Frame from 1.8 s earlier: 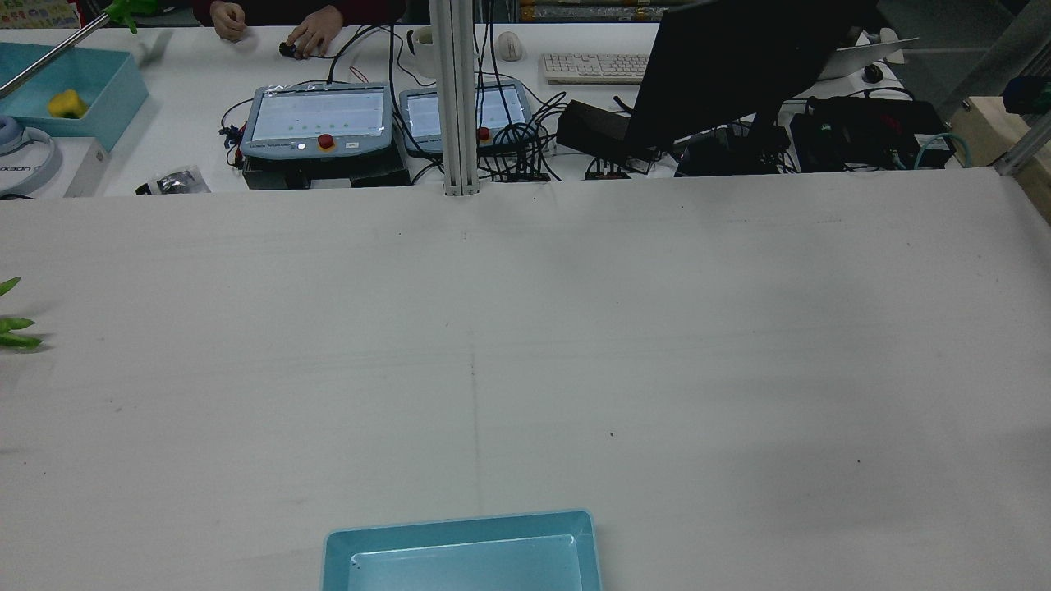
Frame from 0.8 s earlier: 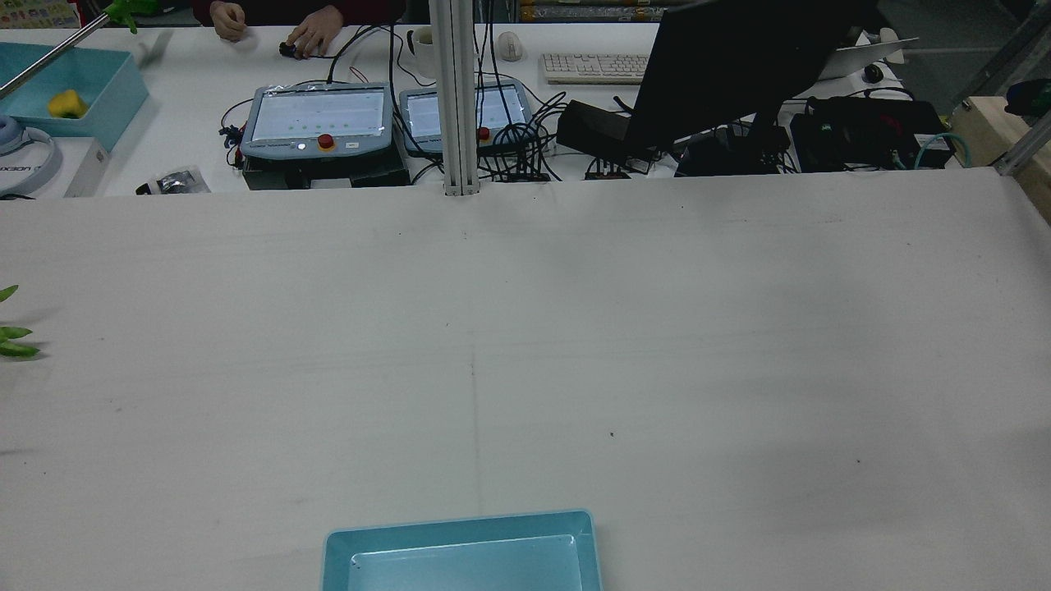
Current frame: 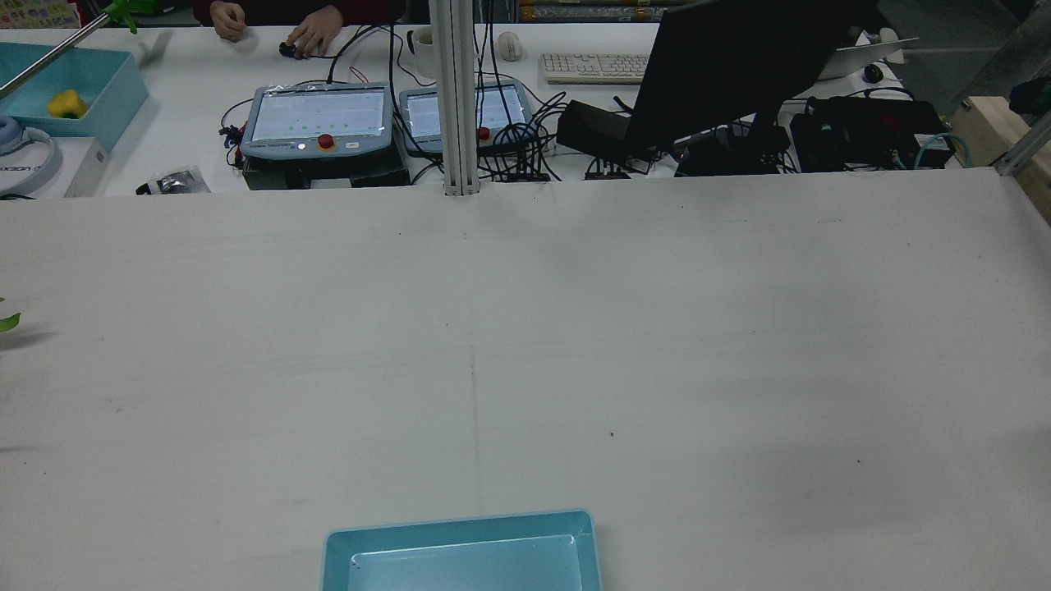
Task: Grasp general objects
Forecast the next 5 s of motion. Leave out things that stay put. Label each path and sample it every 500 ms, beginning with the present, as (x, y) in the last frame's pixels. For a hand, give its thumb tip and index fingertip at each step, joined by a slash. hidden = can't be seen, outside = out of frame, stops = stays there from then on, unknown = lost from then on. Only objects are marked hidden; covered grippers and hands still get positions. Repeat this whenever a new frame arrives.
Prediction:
dragon fruit with green leaves: (0, 323) (0, 310) (3, 285) (32, 291) (146, 327) (231, 380) (273, 452) (306, 524) (334, 572) (373, 586) (405, 589)
five-fingered robot hand: outside outside (8, 285)/(1, 257) (52, 284)/(39, 256) (176, 319)/(183, 292) (267, 374)/(288, 350) (300, 457)/(334, 437) (316, 543)/(370, 522) (329, 589)/(397, 577) (360, 589)/(428, 588) (389, 589)/(457, 588)

